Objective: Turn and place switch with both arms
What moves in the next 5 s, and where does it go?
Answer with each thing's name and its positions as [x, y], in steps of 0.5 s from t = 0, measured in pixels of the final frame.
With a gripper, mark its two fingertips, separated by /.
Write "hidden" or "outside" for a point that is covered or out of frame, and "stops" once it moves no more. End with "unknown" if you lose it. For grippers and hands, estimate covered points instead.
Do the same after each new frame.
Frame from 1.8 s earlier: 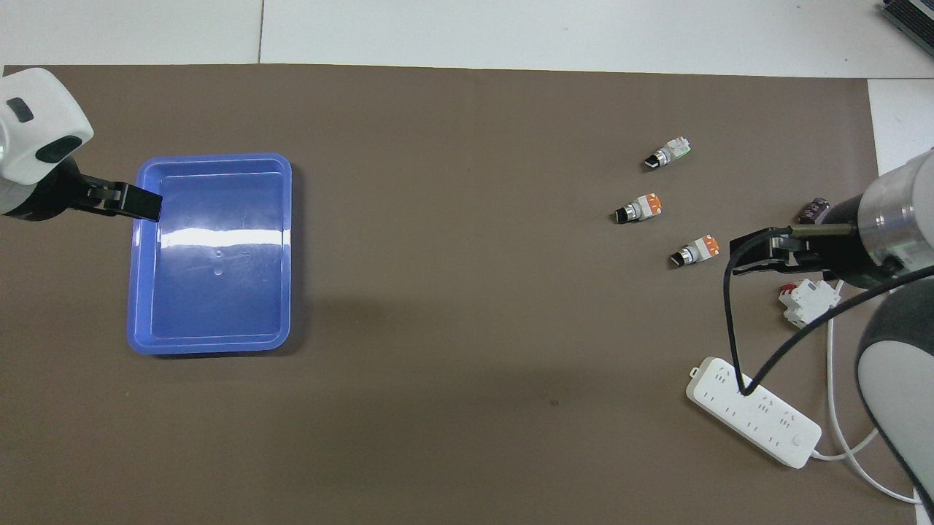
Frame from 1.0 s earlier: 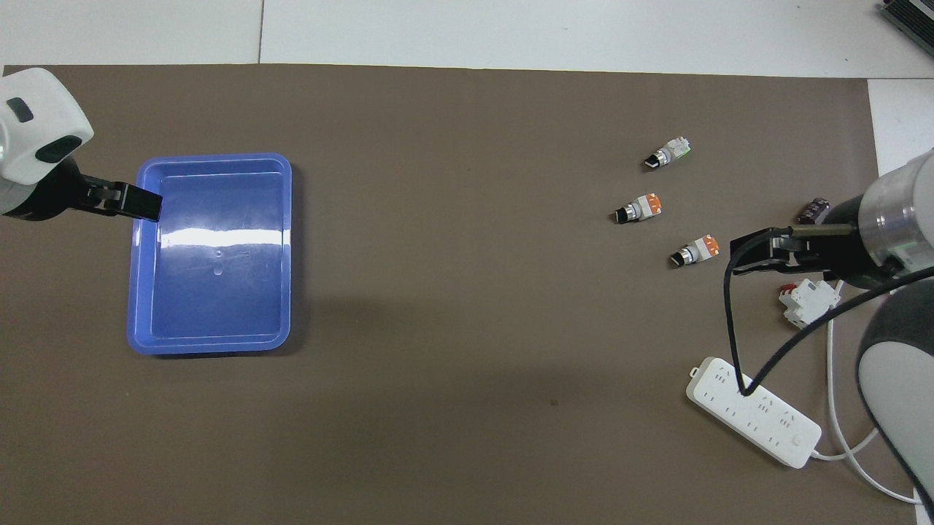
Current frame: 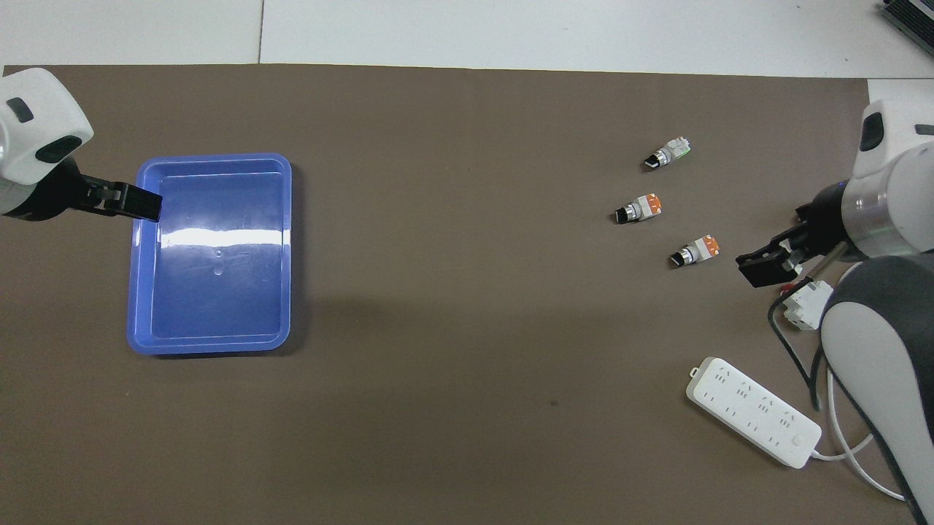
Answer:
grey and orange selector switch with black knob: [695, 251] [695, 251] [695, 251] [695, 251] [695, 251] [694, 250] [688, 248] [651, 244] [589, 246] [537, 248] [493, 245]
robot's left gripper: [151, 211]/[74, 200] [151, 211]/[74, 200] [150, 211]/[73, 199] [146, 211]/[69, 199] [146, 210]/[69, 198] [146, 209]/[68, 198] [146, 209]/[68, 198] [146, 210]/[69, 198] [170, 228]/[97, 218] [248, 248]/[197, 256] [334, 256]/[301, 271]
robot's right gripper: [801, 216]/[744, 262] [768, 204]/[751, 269] [726, 204]/[741, 261] [708, 212]/[734, 258] [702, 222]/[729, 265] [696, 234]/[713, 264] [691, 234]/[700, 254] [657, 228]/[663, 250] [592, 235]/[598, 259] [541, 236]/[545, 263] [491, 229]/[491, 258]

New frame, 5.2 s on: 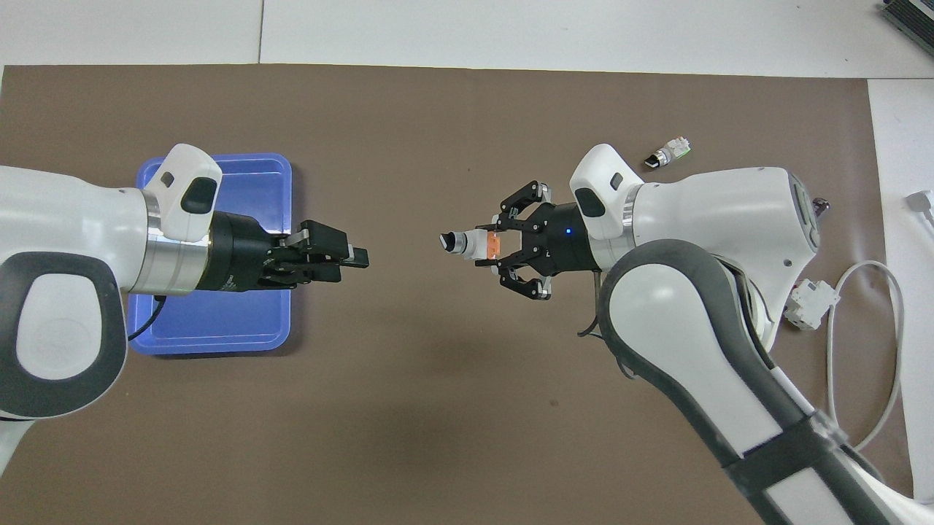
grey and orange selector switch with black knob: [473, 244] [461, 249] [458, 246] [458, 246] [458, 246] [459, 247] [461, 249] [464, 251] [465, 252] [467, 252] [466, 264]
robot's left gripper: [363, 255]/[336, 270] [434, 249]/[416, 262] [431, 235]/[418, 249] [420, 222]/[409, 235] [424, 225]/[415, 236] [435, 232]/[427, 240] [434, 233]/[430, 237] [439, 236]/[434, 240] [441, 239]/[436, 241] [442, 240]/[437, 239] [441, 255]/[436, 251]
robot's right gripper: [480, 232]/[479, 261] [469, 237]/[467, 266] [466, 235]/[464, 265] [466, 235]/[463, 265] [466, 235]/[463, 265] [467, 236]/[464, 266] [468, 236]/[465, 265] [472, 238]/[469, 267] [473, 240]/[470, 270] [473, 241]/[471, 270] [471, 252]/[468, 280]

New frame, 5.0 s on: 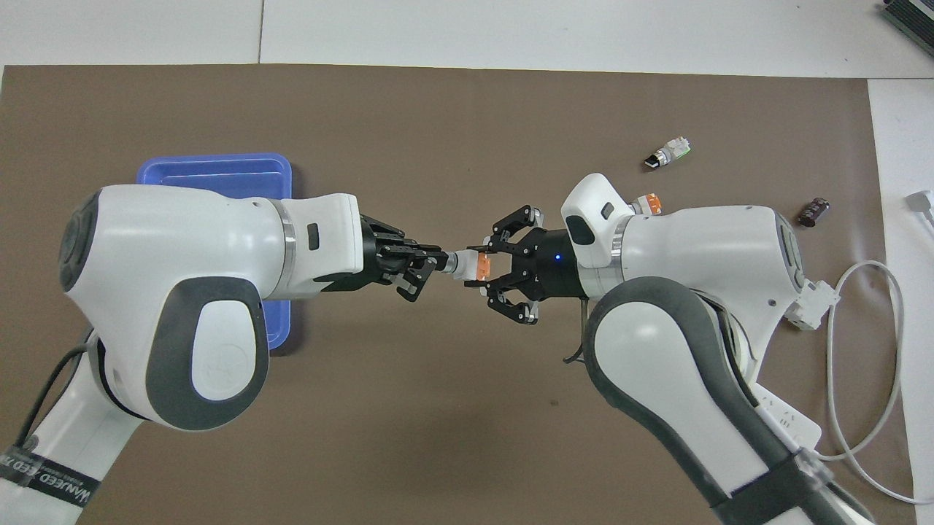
grey and orange selector switch with black knob: [466, 264] [466, 268] [450, 276] [408, 257] [344, 234] [234, 238] [187, 262] [240, 258] stops
robot's left gripper: [441, 256]/[436, 252] [442, 261]/[437, 256] [432, 271]/[428, 267] [389, 251]/[385, 247] [326, 228]/[321, 225] [210, 232]/[205, 230] [156, 258]/[150, 256] [165, 246]/[118, 229] [149, 225]/[85, 204] [168, 233]/[92, 217] [169, 230]/[91, 220]
robot's right gripper: [471, 252]/[468, 281] [471, 256]/[469, 285] [480, 229]/[473, 285] [532, 192]/[520, 266] [635, 147]/[614, 226] [678, 139]/[645, 212] [695, 145]/[645, 207] [707, 143]/[656, 202] [790, 151]/[724, 185] [845, 210]/[767, 217] [850, 260]/[769, 251]

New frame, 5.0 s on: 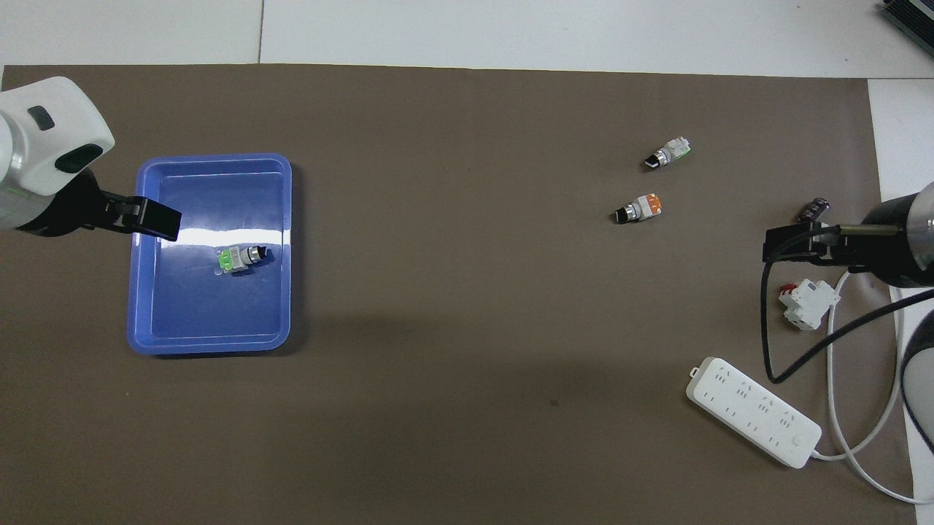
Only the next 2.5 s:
robot's right gripper: [850, 262]/[769, 252] [854, 279]/[773, 266] [869, 282]/[786, 267] [867, 278]/[783, 264] stops

